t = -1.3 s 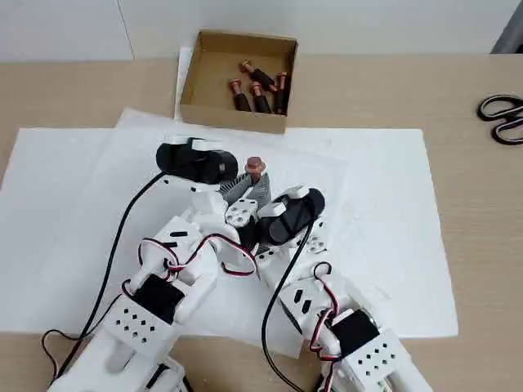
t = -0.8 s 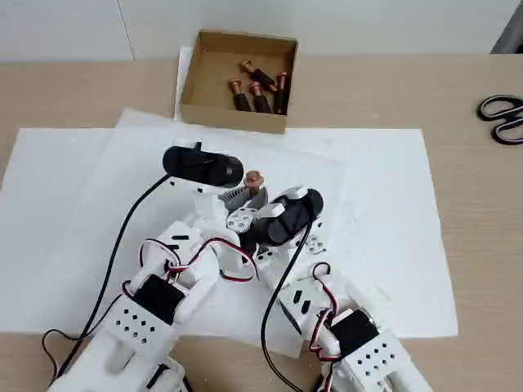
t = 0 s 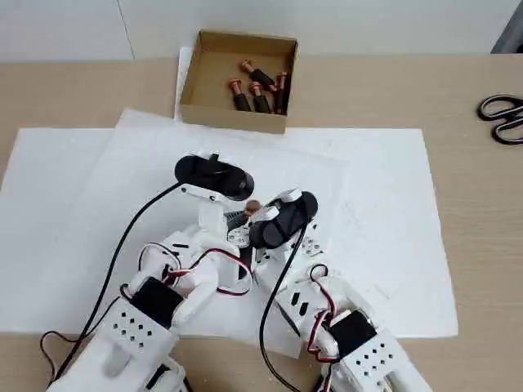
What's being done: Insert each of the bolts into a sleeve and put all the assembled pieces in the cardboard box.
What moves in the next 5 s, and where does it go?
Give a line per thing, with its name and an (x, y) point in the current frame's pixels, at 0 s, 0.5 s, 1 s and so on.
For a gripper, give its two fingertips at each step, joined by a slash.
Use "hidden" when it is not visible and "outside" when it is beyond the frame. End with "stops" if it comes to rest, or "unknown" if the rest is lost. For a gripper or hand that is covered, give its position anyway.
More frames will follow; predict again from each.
copper bolt: (253, 212) (256, 220) hidden hidden hidden hidden hidden (253, 90) stops
copper bolt with black sleeve: (240, 98) (240, 98) (240, 98) (240, 98) (238, 98) (237, 98) (229, 99) (220, 101) stops
left gripper: (246, 213)/(261, 214) (208, 202)/(236, 205) (151, 200)/(186, 192) (135, 206)/(169, 196) (136, 209)/(170, 199) (137, 213)/(171, 203) (131, 201)/(167, 191) (116, 188)/(157, 179) (97, 207)/(143, 201) (107, 212)/(151, 208) (117, 217)/(159, 215)
right gripper: (248, 226)/(263, 221) (258, 223)/(272, 218) (275, 190)/(290, 185) (278, 139)/(294, 134) (263, 118)/(280, 113) (247, 97)/(266, 92) (245, 55)/(278, 49) (262, 10)/(320, 4) (310, 23)/(394, 18) (319, 87)/(392, 85) (329, 152)/(391, 152)

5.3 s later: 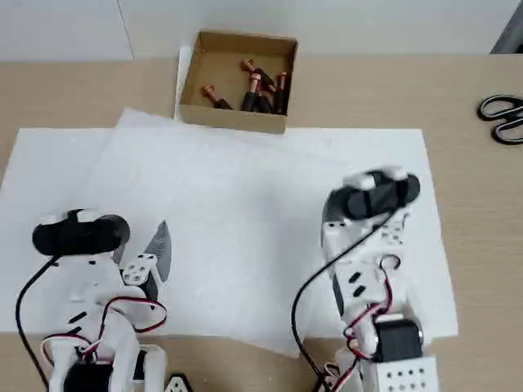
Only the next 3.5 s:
left gripper: (123, 220)/(164, 220) (123, 236)/(162, 232) (123, 252)/(159, 245) (123, 261)/(158, 252) stops
right gripper: (334, 191)/(391, 192) (336, 208)/(391, 210) (339, 226)/(392, 228) (340, 236)/(392, 238) stops

